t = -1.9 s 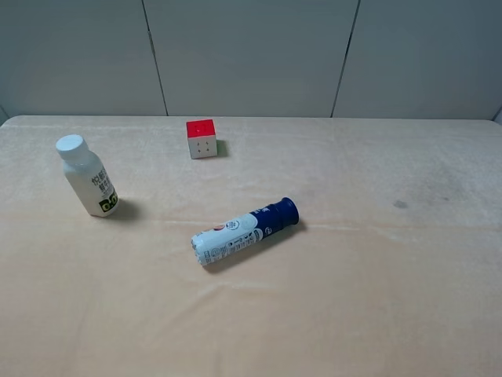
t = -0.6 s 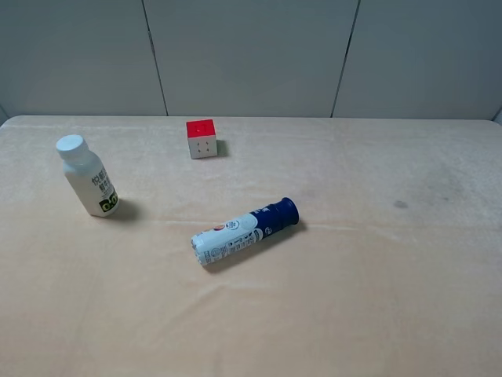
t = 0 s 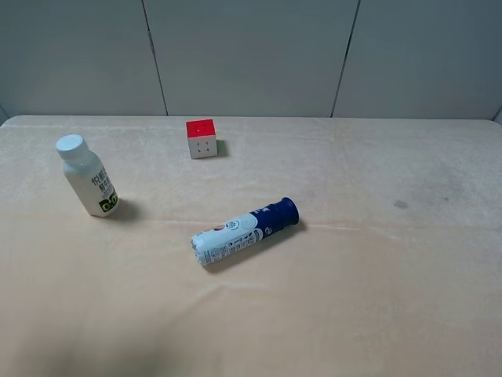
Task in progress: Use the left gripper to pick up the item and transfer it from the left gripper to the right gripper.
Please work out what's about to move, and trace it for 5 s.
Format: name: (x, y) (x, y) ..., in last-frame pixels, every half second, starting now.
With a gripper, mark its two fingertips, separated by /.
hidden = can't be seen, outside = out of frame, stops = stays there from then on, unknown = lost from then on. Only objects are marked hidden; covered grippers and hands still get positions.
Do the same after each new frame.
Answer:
white milk bottle with green label: (89, 177) (89, 177) (89, 177) (89, 178) (89, 178) (89, 178) (100, 167) (120, 147) (139, 127) (217, 124) (276, 146)
left gripper: outside (1, 140)/(63, 140) (37, 155)/(101, 157) (55, 163)/(115, 166) (61, 166)/(112, 169) (67, 169)/(109, 172) (78, 160)/(117, 158) (93, 141)/(134, 132) (108, 122)/(151, 106) (186, 123)/(222, 96) (242, 144)/(278, 116)

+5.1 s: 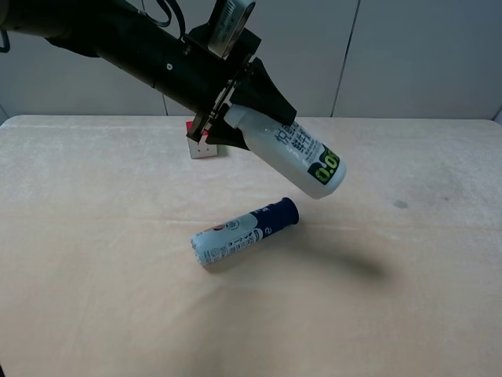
white milk bottle with green label: (289, 152) (291, 148) (293, 147) (294, 146) (294, 145) (294, 145) (294, 144) stops
left gripper: (254, 149)/(291, 122) (257, 147)/(294, 118) (258, 145)/(295, 115) (260, 145)/(296, 114) (260, 144)/(297, 112) (260, 144)/(297, 112) (261, 143)/(297, 111) (262, 141)/(300, 105) (262, 145)/(307, 91) (243, 138)/(287, 81) (147, 100)/(193, 53)
right gripper: outside outside (408, 163)/(455, 144) (319, 166)/(372, 140) (296, 172)/(345, 141) (288, 181)/(337, 145) (284, 185)/(328, 151) (291, 181)/(320, 156) (293, 185)/(322, 159) stops

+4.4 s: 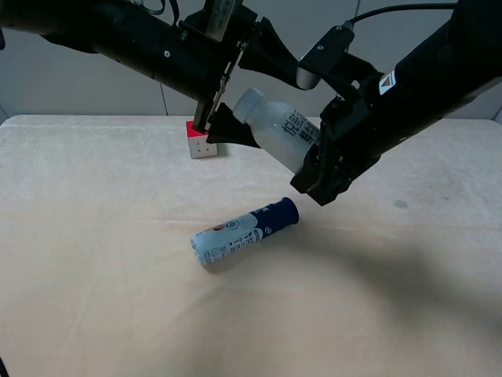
white milk bottle with green label: (295, 141) (295, 140) (294, 140) (294, 140) (294, 140) (294, 140) (320, 127) (353, 111) (386, 96) (404, 130) (414, 182)
left gripper: (262, 146)/(306, 87) (166, 108)/(212, 59) (70, 70)/(117, 30) (16, 49)/(64, 14) outside outside outside outside outside outside outside
right gripper: (293, 185)/(322, 159) (293, 185)/(322, 159) (293, 185)/(322, 159) (293, 185)/(322, 159) (293, 185)/(322, 159) (293, 185)/(322, 159) (315, 171)/(347, 147) (342, 153)/(378, 132) (369, 135)/(409, 117) (384, 165)/(425, 150) (393, 211)/(433, 200)

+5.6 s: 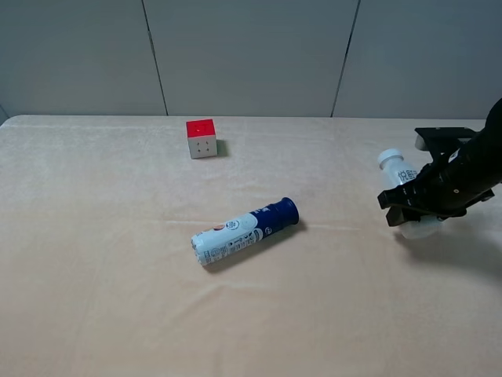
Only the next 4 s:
white milk bottle with green label: (409, 194) (395, 205) stops
right gripper: (390, 222)/(428, 212) (377, 220)/(433, 216) (385, 194)/(443, 192) (444, 168)/(491, 168) outside outside outside outside outside

